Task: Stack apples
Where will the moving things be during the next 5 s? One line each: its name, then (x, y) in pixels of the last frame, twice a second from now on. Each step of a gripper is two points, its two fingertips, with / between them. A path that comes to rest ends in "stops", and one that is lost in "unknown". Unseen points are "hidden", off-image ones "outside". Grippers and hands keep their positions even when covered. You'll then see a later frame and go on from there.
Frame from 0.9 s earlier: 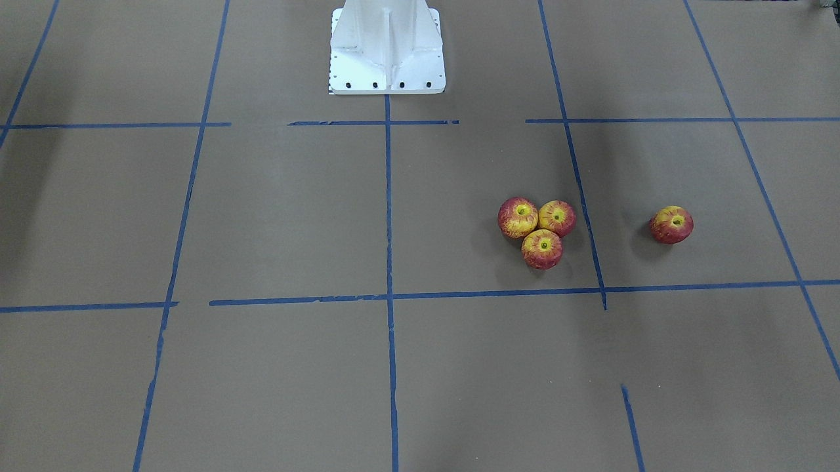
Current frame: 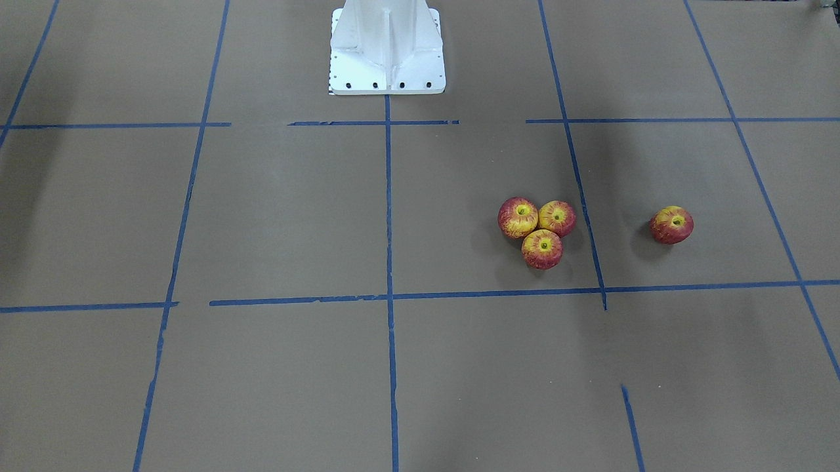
red-yellow apple: (672, 224) (672, 224) (672, 224) (672, 224) (672, 224) (651, 223) (598, 219) (565, 216) (553, 214) stops
robot's left gripper: outside (744, 223)/(699, 212) (702, 233)/(657, 221) (689, 236)/(646, 224) (689, 235)/(648, 226) (672, 228)/(639, 219) (609, 224)/(573, 220) (573, 221)/(538, 217) (561, 219)/(526, 215) (568, 217)/(522, 212) (661, 230)/(608, 223)

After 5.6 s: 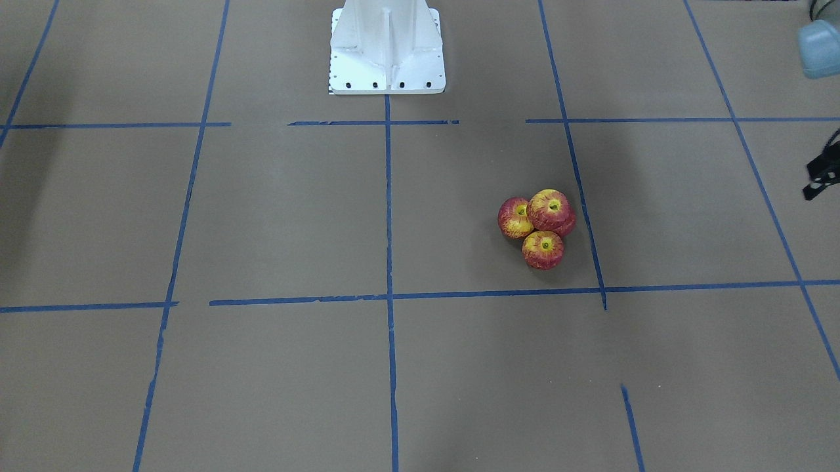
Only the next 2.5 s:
robot's left gripper: outside/(810, 196) outside outside stops

